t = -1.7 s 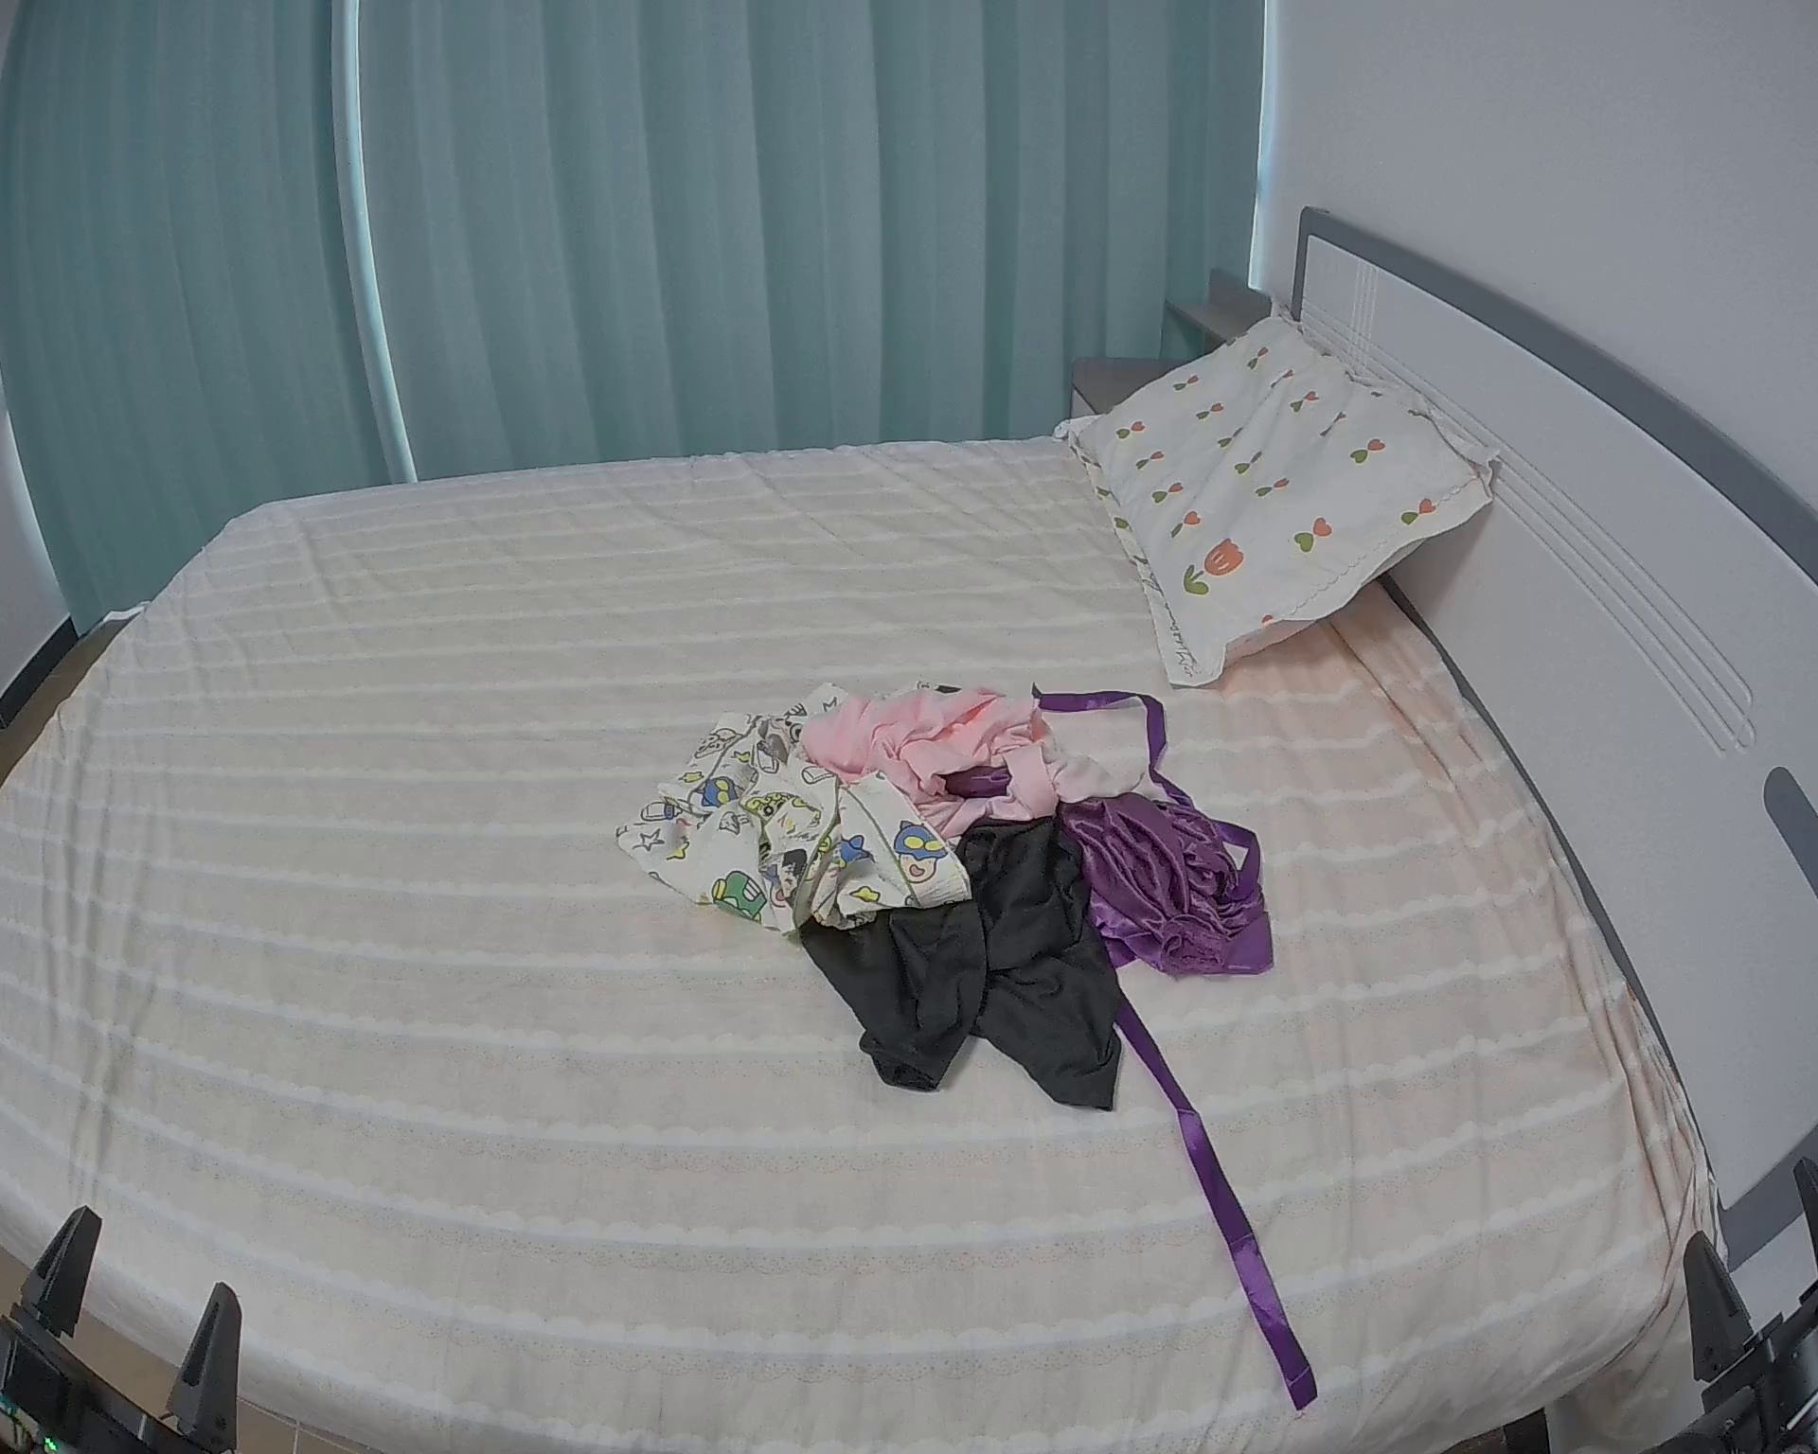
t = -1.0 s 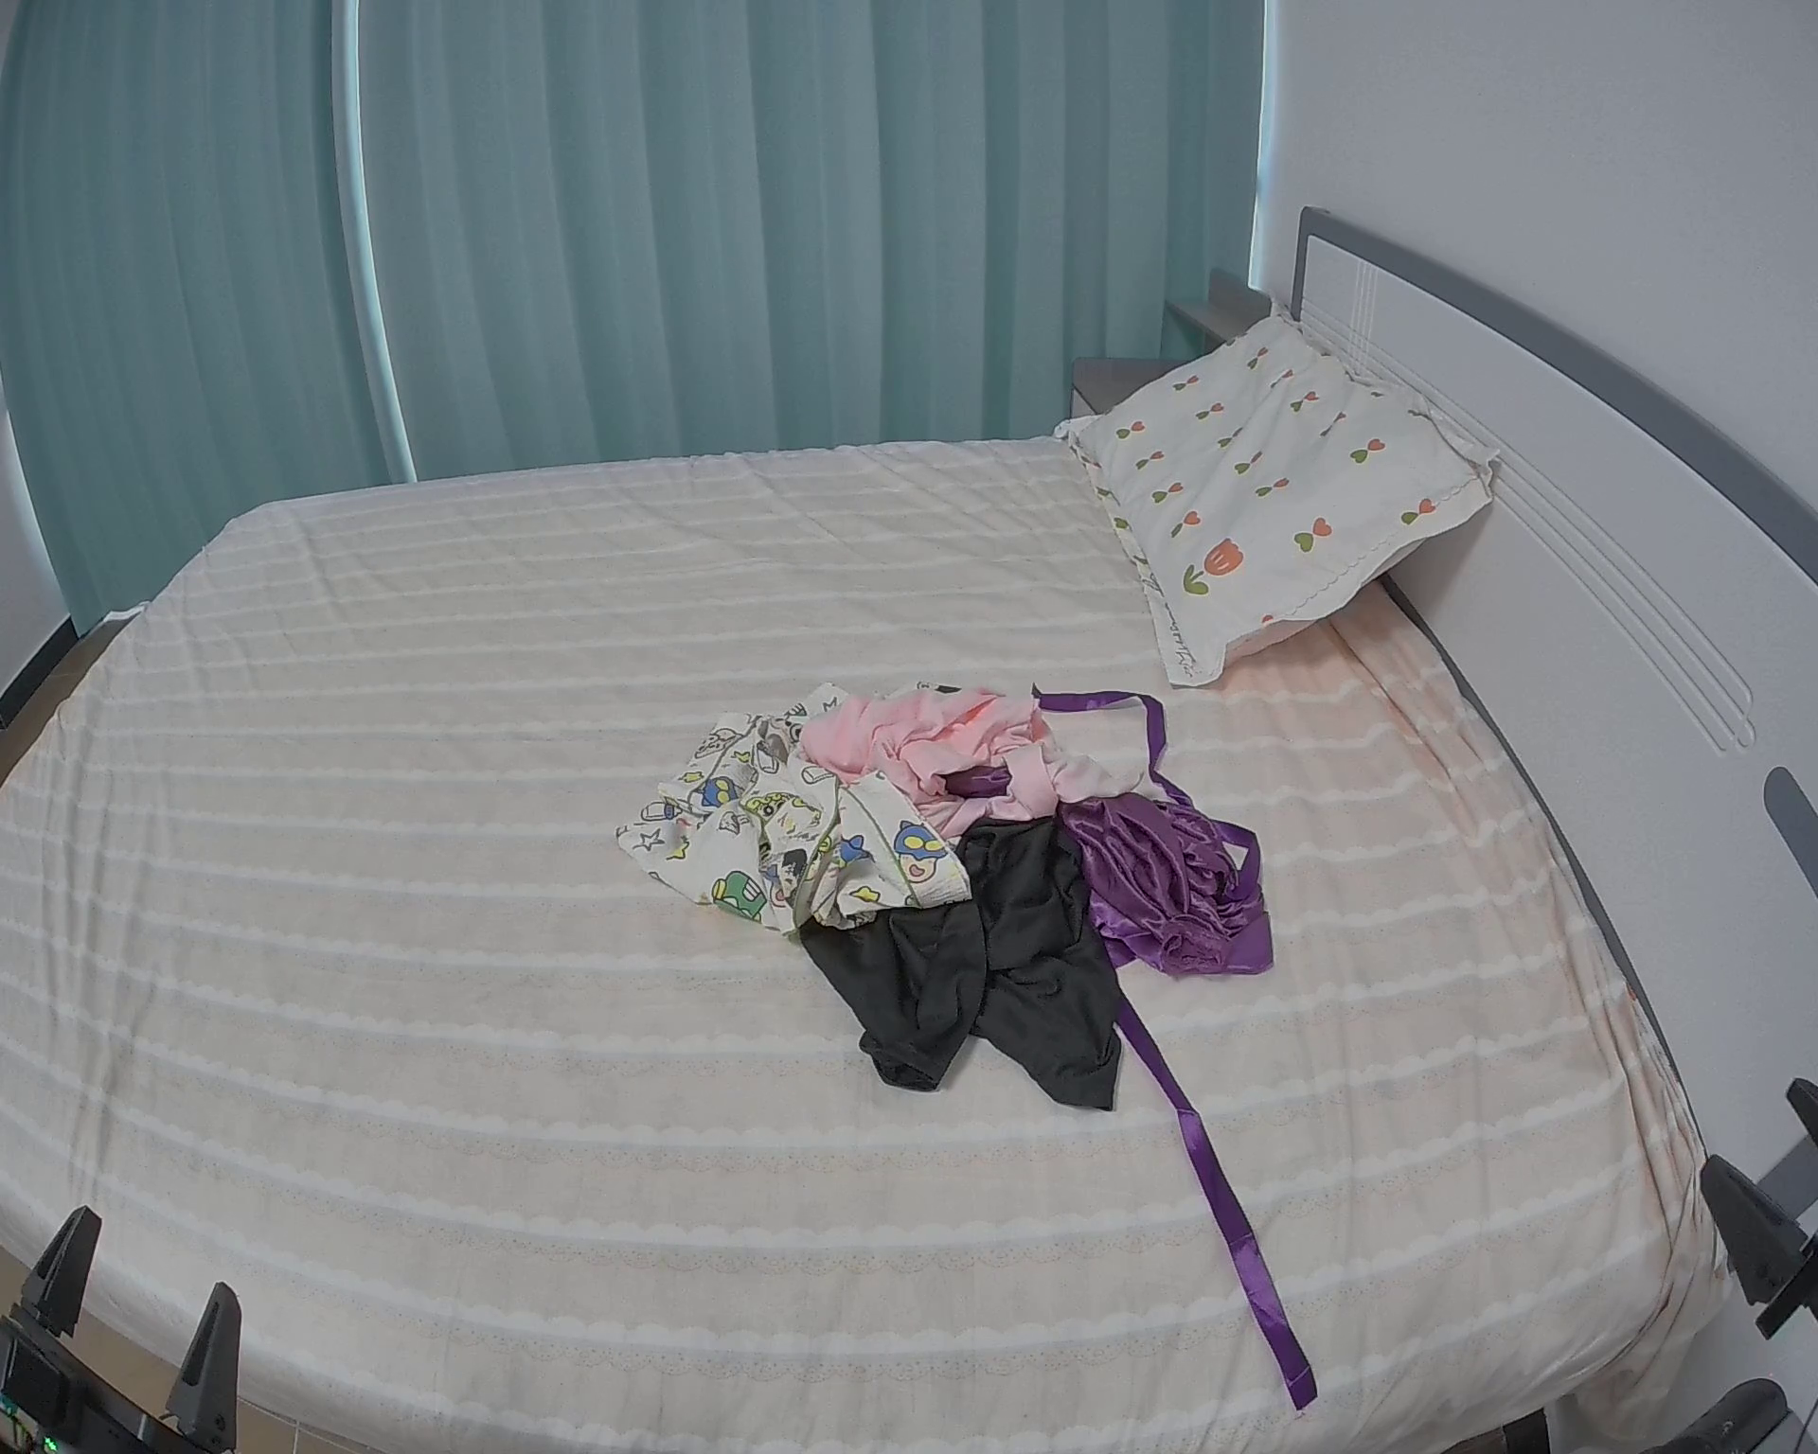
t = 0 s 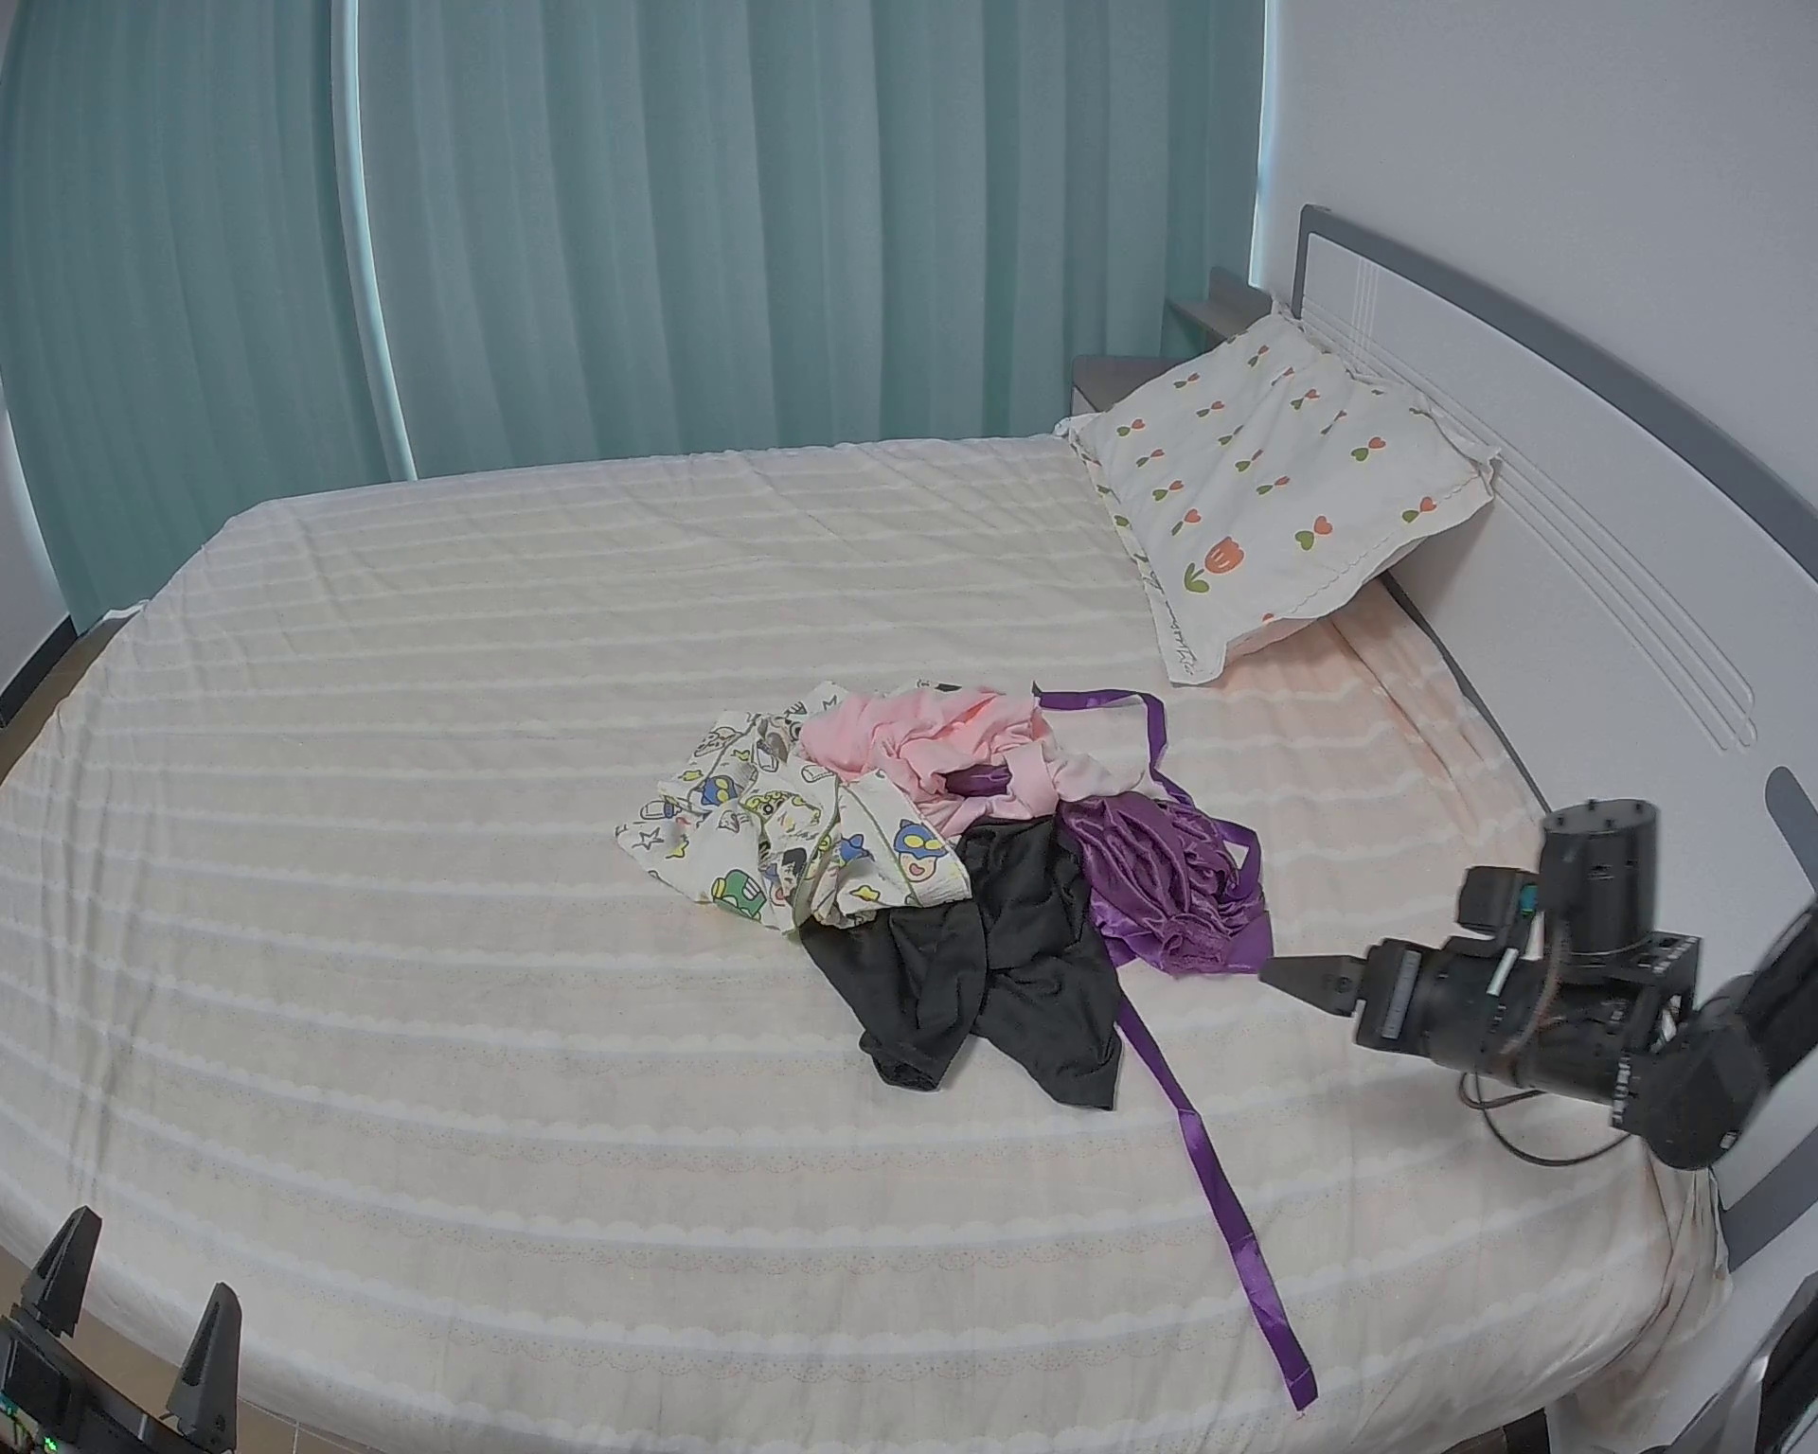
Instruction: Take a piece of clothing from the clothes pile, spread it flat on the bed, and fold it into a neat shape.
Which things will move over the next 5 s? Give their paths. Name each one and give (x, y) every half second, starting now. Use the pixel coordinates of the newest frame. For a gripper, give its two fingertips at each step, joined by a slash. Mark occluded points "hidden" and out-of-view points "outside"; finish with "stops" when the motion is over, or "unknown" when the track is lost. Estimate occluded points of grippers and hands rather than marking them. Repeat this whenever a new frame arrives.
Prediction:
robot's left gripper: (92, 1213)/(222, 1286) (92, 1214)/(223, 1286) (92, 1213)/(223, 1286) (92, 1213)/(222, 1286) (92, 1213)/(223, 1286) (91, 1211)/(225, 1288) (62, 1175)/(187, 1255) (222, 1182)/(351, 1283) (393, 1122)/(525, 1189) (643, 1072)/(787, 1063) (786, 1057)/(917, 1040)
robot's right gripper: (1269, 964)/(1373, 987) (1049, 979)/(1158, 1007) (1002, 1031)/(1112, 1052) (1058, 1042)/(1065, 1045) (1115, 1054)/(1121, 1057) (1115, 1049)/(1121, 1053) (1109, 1060)/(1114, 1064) (1110, 1061)/(1116, 1065) (1110, 1060)/(1116, 1064) (1114, 1065)/(1119, 1069) (1109, 1081)/(1115, 1084)

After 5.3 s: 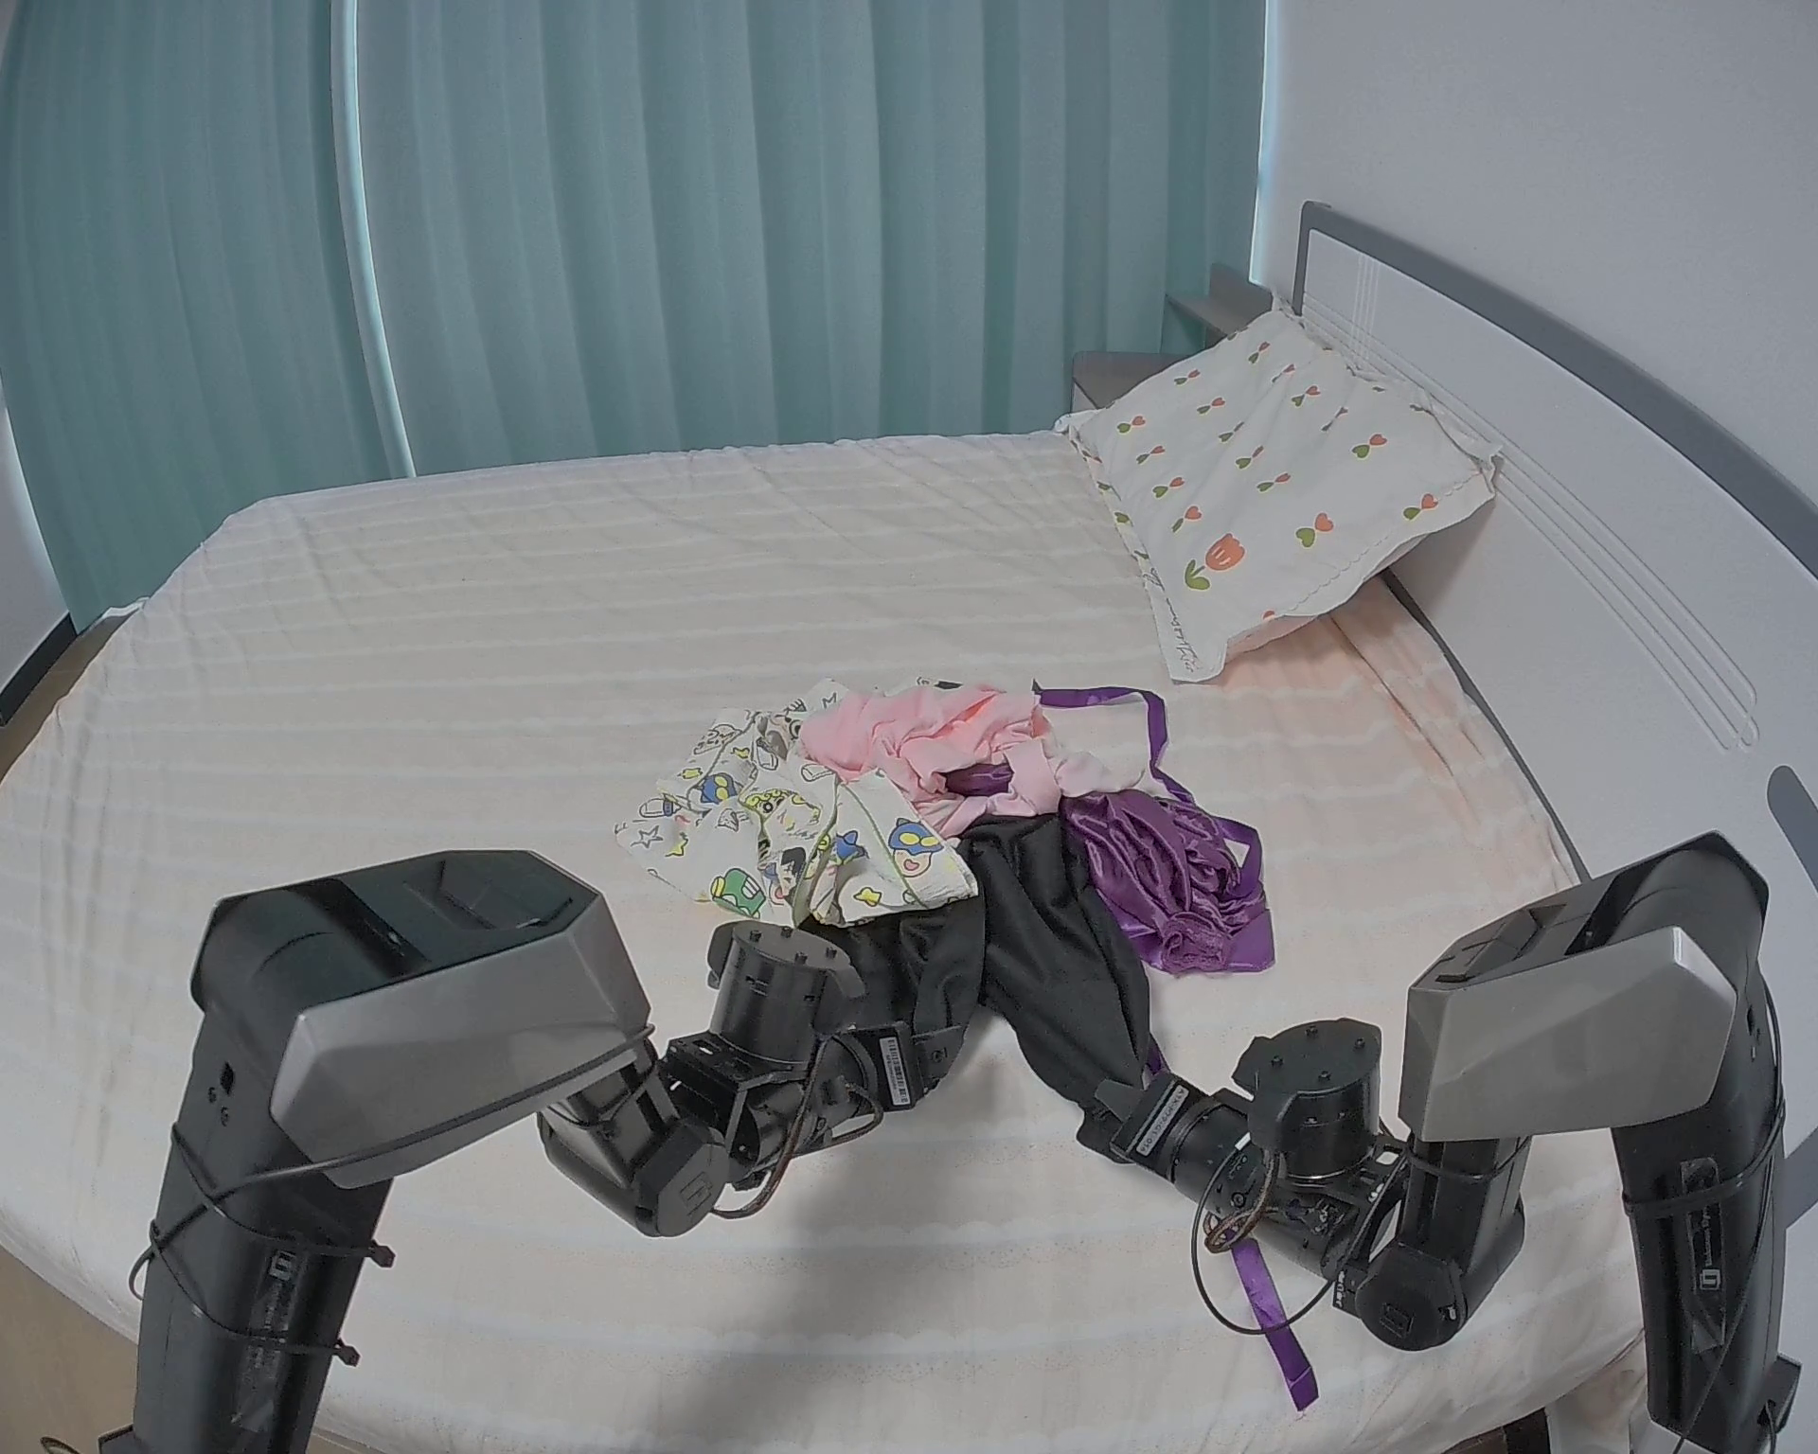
black T-shirt: (986, 951) (986, 951) (979, 949) (984, 903) (950, 955) (932, 1004) (932, 1009) (933, 1013) (937, 1023) (949, 1027) (958, 1028)
robot's left gripper: (824, 1050)/(948, 1032) (880, 1035)/(943, 1025) (861, 1043)/(868, 1041) (779, 794)/(788, 790) (637, 823)/(646, 819) (616, 932)/(624, 928) (603, 958)/(610, 954) (588, 956)/(595, 952) (575, 944)/(582, 939) (553, 923)/(559, 918) (539, 906)/(545, 901)
robot's right gripper: (1108, 1085)/(1114, 1088) (1105, 1083)/(1111, 1086) (1102, 1067)/(1108, 1071) (1165, 733)/(1170, 738) (1227, 747)/(1231, 753) (1220, 839)/(1224, 845) (1235, 852)/(1239, 858) (1233, 852)/(1237, 857) (1238, 841)/(1241, 847) stops

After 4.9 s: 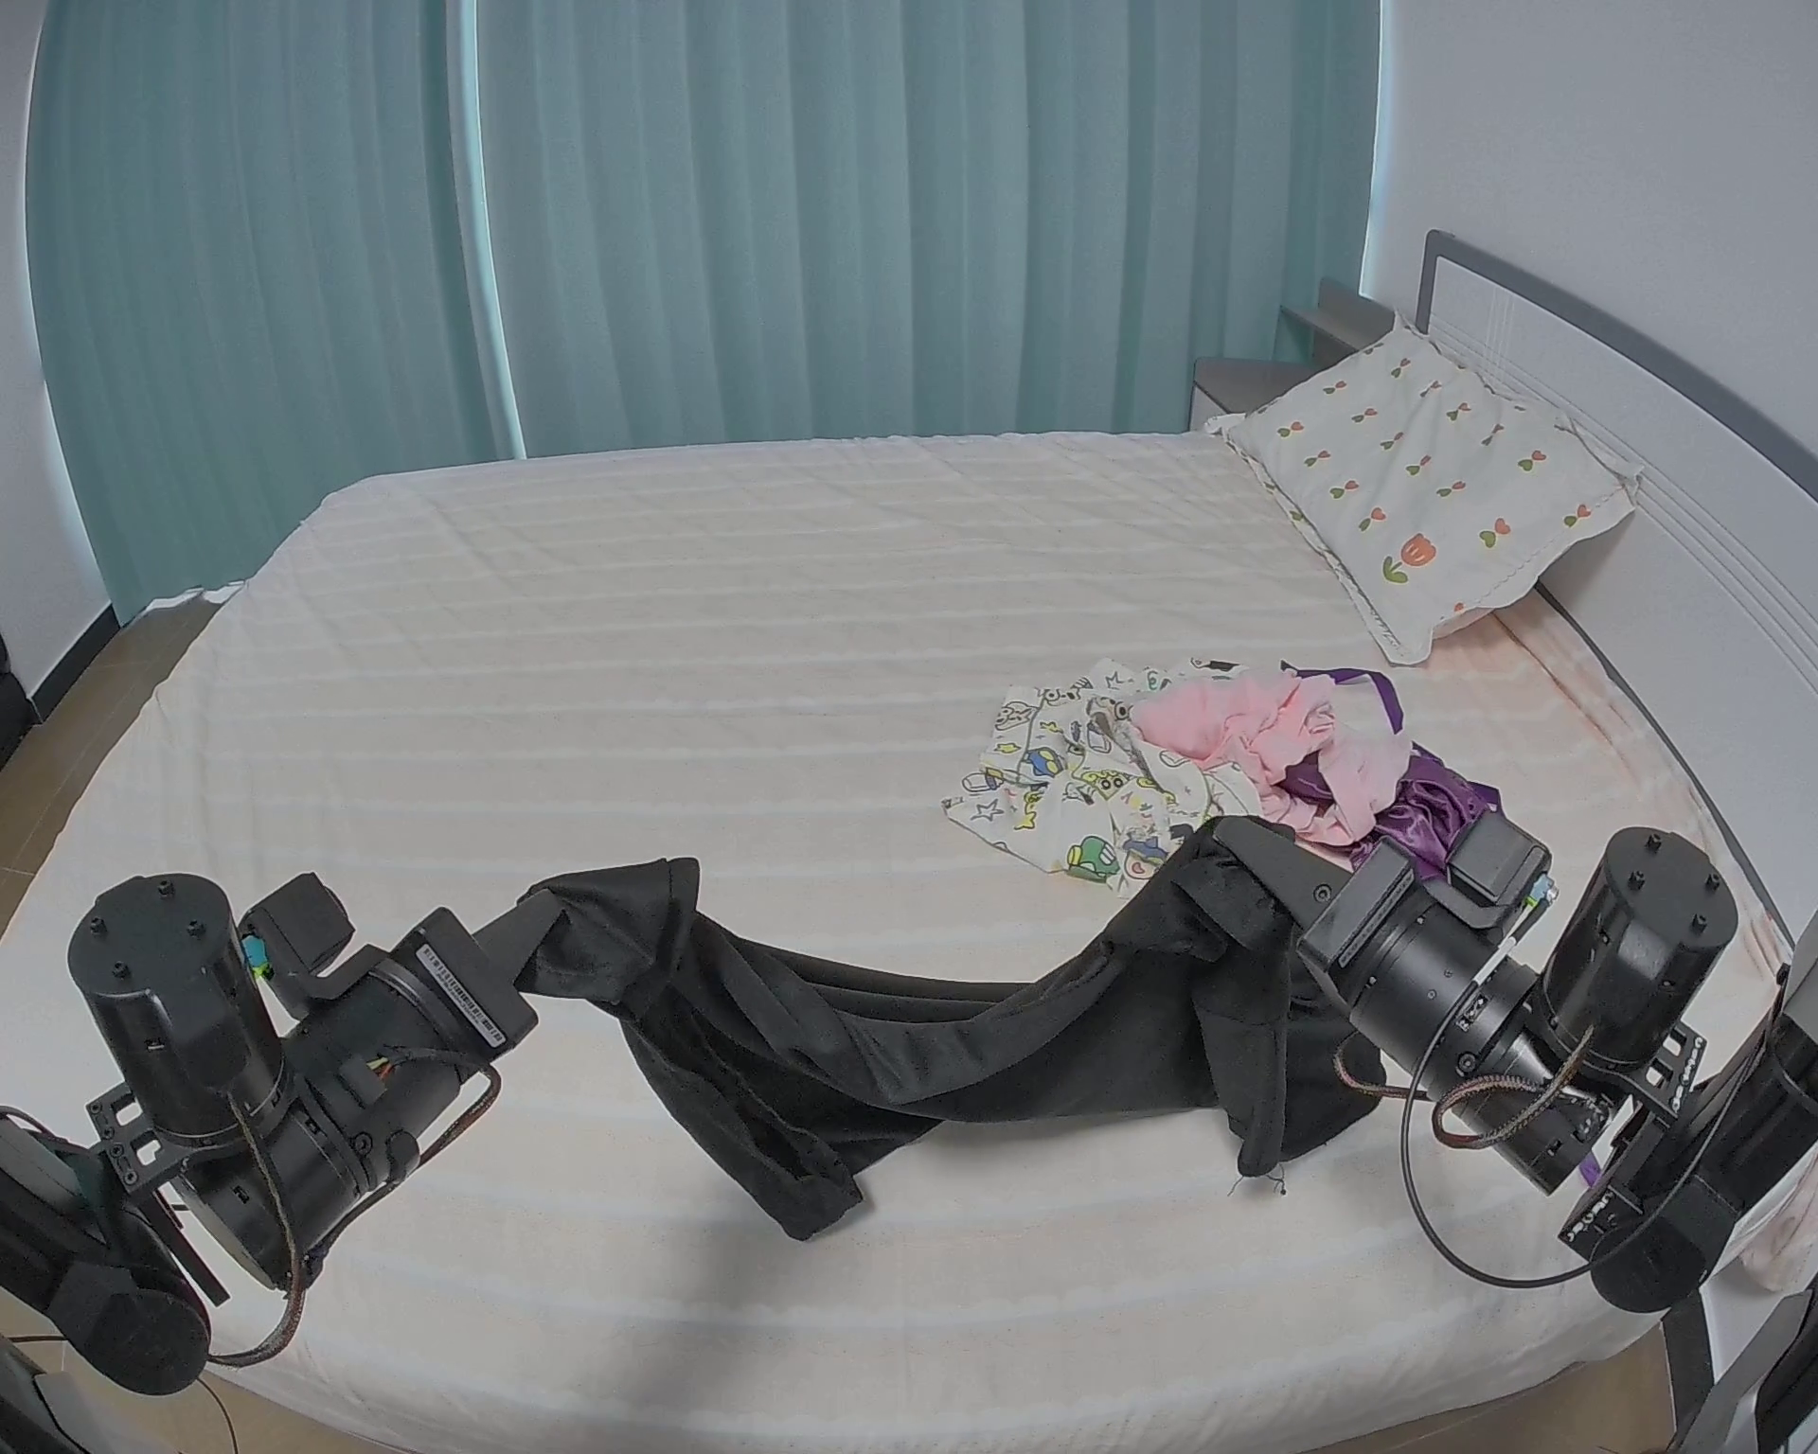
black T-shirt: (957, 1025) (961, 1037) (964, 1048) (966, 1050) (953, 1019) (986, 935) (992, 894) (984, 926) (980, 991) (982, 1065) (983, 1086)
robot's left gripper: (542, 909)/(548, 904) (517, 880)/(523, 875) (516, 888)/(522, 882) (529, 904)/(535, 898) (561, 933)/(568, 929) (435, 819)/(442, 814) (421, 695)/(427, 687) (548, 719)/(555, 712) (613, 787)/(619, 783) (615, 821)/(667, 788) (545, 856)/(639, 798)
robot's right gripper: (1230, 827)/(1234, 833) (1246, 815)/(1250, 820) (1259, 810)/(1263, 816) (1263, 845)/(1267, 850) (1280, 845)/(1283, 849) (1442, 613)/(1440, 622) (1400, 285)/(1401, 297) (1257, 470)/(1261, 478) (1237, 578)/(1241, 584) (1206, 640)/(1237, 685) (1229, 720)/(1297, 797)

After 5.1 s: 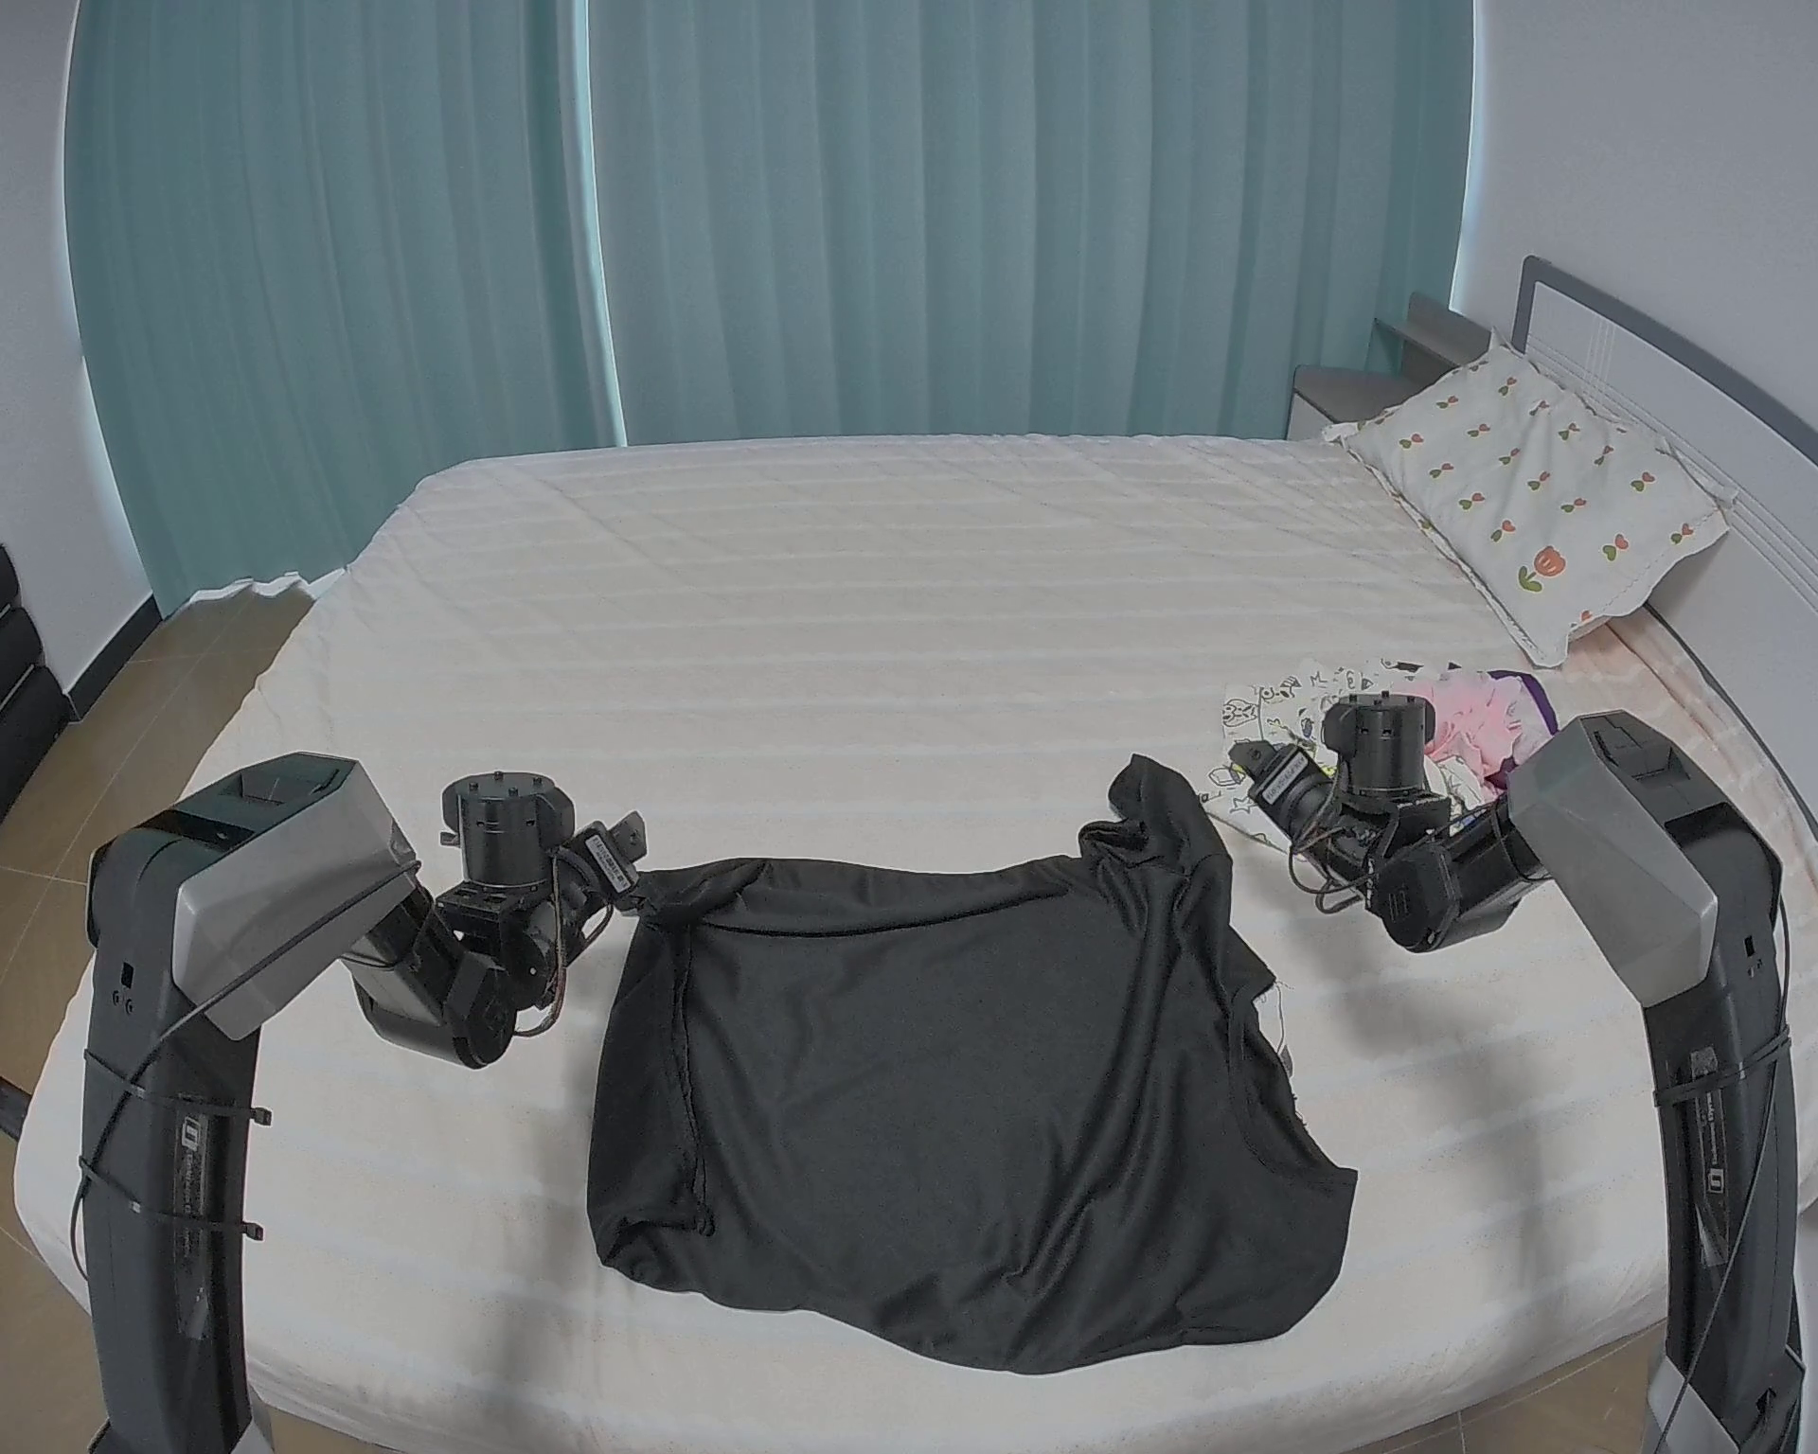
black T-shirt: (983, 1088) (983, 1088) (982, 1081) (980, 1049) (980, 1031) (980, 1028) (975, 1029) (968, 1031) (963, 1036) (963, 1048) (956, 1110)
robot's left gripper: (537, 880)/(632, 823) (509, 997)/(603, 931) (531, 1147)/(628, 1080) (564, 1186)/(667, 1126) (579, 1115)/(703, 1083) (614, 1122)/(720, 1130) (577, 1128)/(585, 1128) (532, 1185)/(541, 1182) (463, 1198)/(574, 1153) (487, 1183)/(593, 1130) (489, 1185)/(589, 1125)
robot's right gripper: (1238, 753)/(1307, 829) (1258, 880)/(1329, 951) (1302, 964)/(1364, 1044) (1293, 990)/(1356, 1072) (1293, 986)/(1355, 1067) (1289, 993)/(1353, 1073) (1289, 995)/(1353, 1075) (1287, 1002)/(1351, 1081) stops

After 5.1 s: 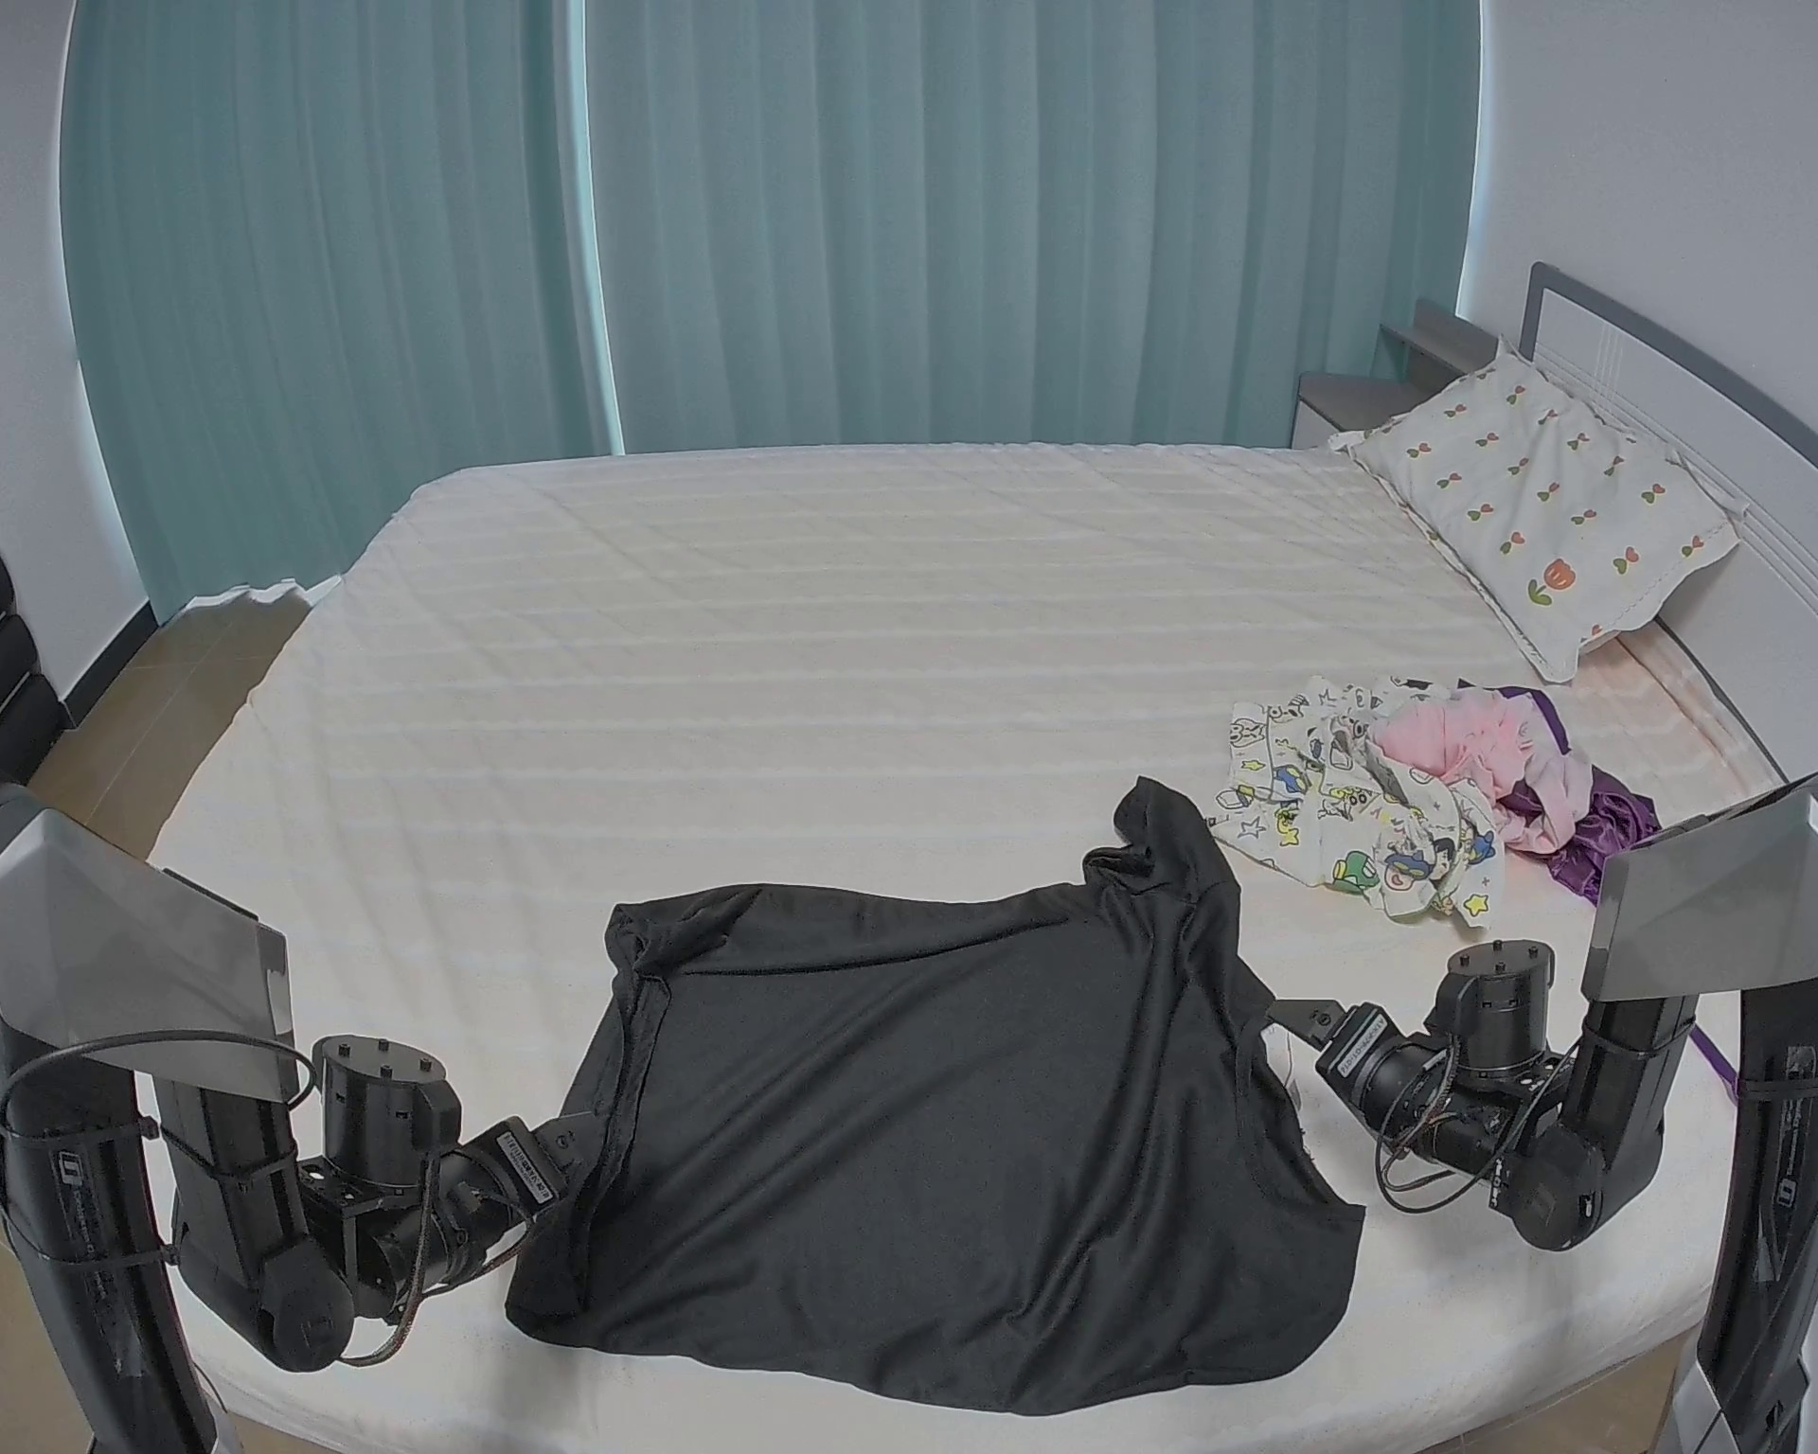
black T-shirt: (954, 1125) (954, 1131) (954, 1133) (954, 1133) (944, 1120) (936, 1113) (935, 1116) (935, 1100) (935, 1073) stops
robot's left gripper: (489, 1184)/(589, 1124) (511, 1109)/(609, 1044) (587, 998)/(684, 933) (648, 950)/(690, 934) (593, 798)/(598, 795) (532, 821)/(592, 794) (489, 893)/(580, 840) (485, 1046)/(581, 986) (504, 1174)/(613, 1128) (465, 1210)/(586, 1185) (352, 1229)/(471, 1215)

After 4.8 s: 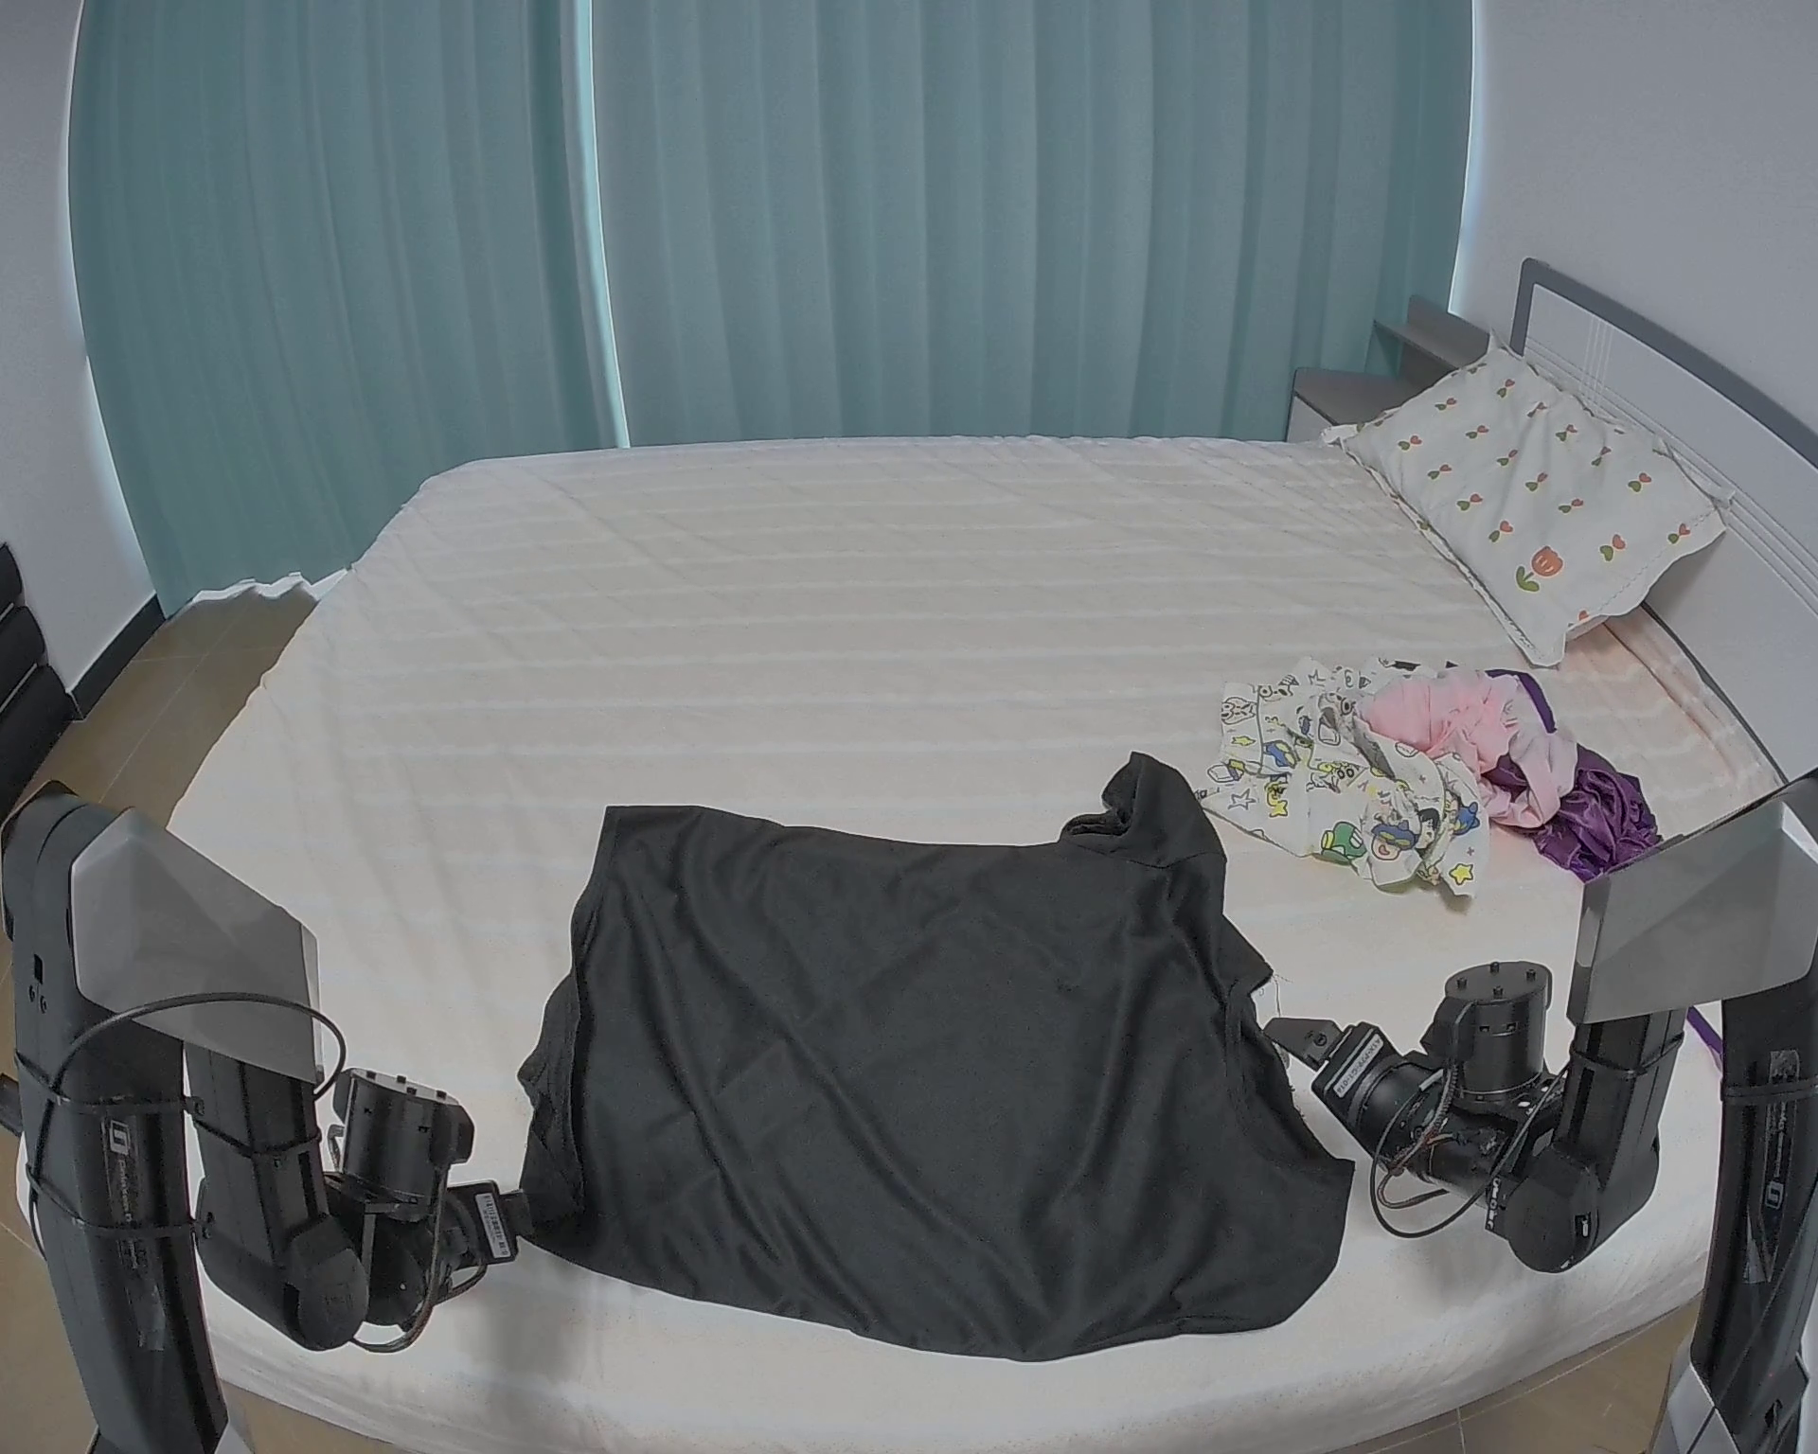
black T-shirt: (935, 1068) (935, 1068) (932, 1068) (929, 1068) (928, 1068) (926, 1068) (926, 1068) (926, 1068) (925, 1056) (924, 1037) (923, 1014)
robot's left gripper: (392, 1214)/(514, 1199) (379, 1201)/(496, 1180) (457, 1196)/(581, 1184) (400, 1211)/(522, 1208) (325, 1247)/(443, 1240) (393, 1203)/(498, 1166) (445, 1203)/(551, 1169) (493, 1186)/(509, 1181) (478, 1137)/(484, 1134) (463, 1100)/(468, 1096) (466, 1038)/(470, 1033)
robot's right gripper: (1274, 1025)/(1339, 1101) (1269, 1023)/(1335, 1098) (1270, 1026)/(1336, 1101) (1270, 1030)/(1336, 1104) (1269, 1031)/(1336, 1105) (1270, 1040)/(1339, 1111) (1287, 1089)/(1367, 1143) (1286, 1127)/(1371, 1172) (1242, 1150)/(1334, 1184) (1286, 1125)/(1292, 1128) (1295, 977)/(1299, 980)

